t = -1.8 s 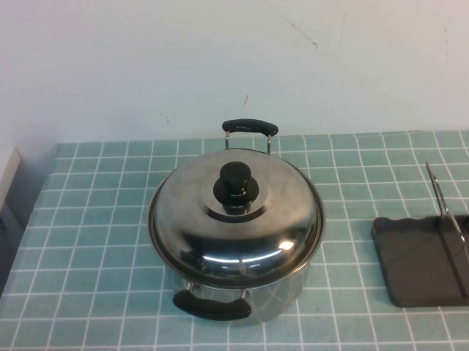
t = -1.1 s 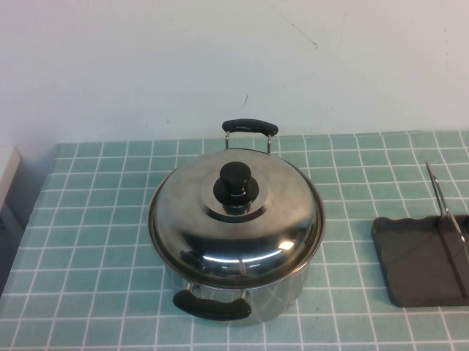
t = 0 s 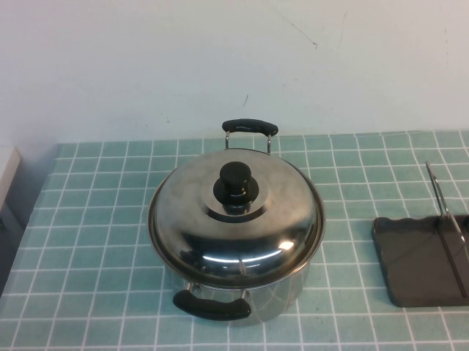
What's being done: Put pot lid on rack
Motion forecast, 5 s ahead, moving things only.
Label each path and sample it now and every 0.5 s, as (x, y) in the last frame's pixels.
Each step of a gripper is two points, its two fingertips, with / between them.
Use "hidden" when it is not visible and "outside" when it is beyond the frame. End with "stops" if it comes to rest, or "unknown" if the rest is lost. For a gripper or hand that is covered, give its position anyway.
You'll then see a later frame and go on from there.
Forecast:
steel pot lid with black knob: (236, 216) (236, 216) (236, 216) (236, 216) (236, 216) (237, 201) (284, 205) (331, 209) (370, 211) (377, 208) (399, 193)
robot's left gripper: outside (21, 265)/(21, 265) (124, 196)/(146, 208) (204, 150)/(247, 168) (237, 162)/(265, 174) (237, 144)/(260, 153) (227, 74)/(249, 73) (304, 121)/(319, 122) (335, 132)/(352, 132) (335, 118)/(353, 119) (359, 144)/(378, 152)
robot's right gripper: outside outside outside outside outside outside outside outside outside outside (439, 190)/(444, 202)

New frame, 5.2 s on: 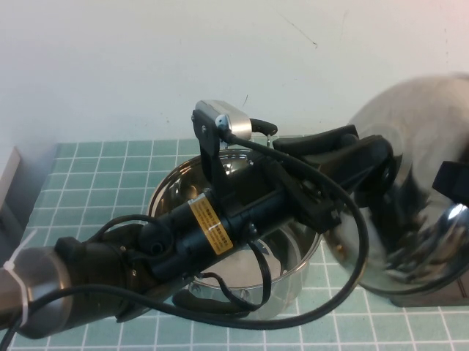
steel pot lid with black knob: (412, 184) (434, 127) (465, 128) (463, 152) (461, 177) (460, 196) (459, 200) stops
robot's left gripper: (359, 138)/(377, 146) (337, 121)/(367, 131) (252, 113)/(253, 114) (199, 182)/(199, 182) (196, 191)/(196, 191) (166, 158)/(166, 158) (29, 224)/(29, 225) (12, 261)/(12, 261) (42, 278)/(42, 278) (60, 292)/(61, 292) (69, 299)/(69, 300)
robot's right gripper: (442, 177)/(444, 179) (454, 136)/(456, 135) outside (462, 186)/(467, 184) (456, 178)/outside outside outside outside outside outside outside

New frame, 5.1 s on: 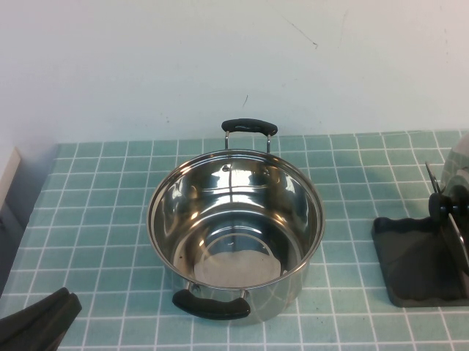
robot's left gripper: (70, 300)/(70, 300) (70, 301)/(71, 301) (52, 286)/(52, 286) outside outside outside outside outside outside outside outside

